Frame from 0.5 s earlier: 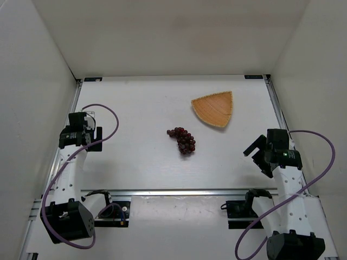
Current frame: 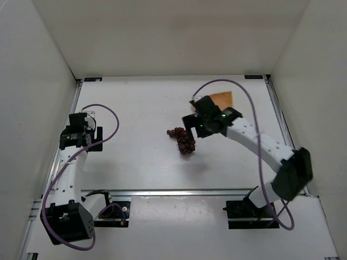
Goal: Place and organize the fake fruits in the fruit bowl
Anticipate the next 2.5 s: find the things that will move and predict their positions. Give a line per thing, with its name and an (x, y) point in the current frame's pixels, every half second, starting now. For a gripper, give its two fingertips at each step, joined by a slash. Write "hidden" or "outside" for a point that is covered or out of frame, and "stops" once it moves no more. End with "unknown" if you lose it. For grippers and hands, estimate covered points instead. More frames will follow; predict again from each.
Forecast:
dark red grape bunch: (183, 140) (182, 139) (197, 98) (210, 95) (214, 105) (215, 108)
right gripper: (191, 141)/(216, 132) (179, 142)/(190, 138) (198, 103)/(202, 97) (217, 101)/(226, 102) (244, 119)/(261, 133) (242, 150)/(258, 166)

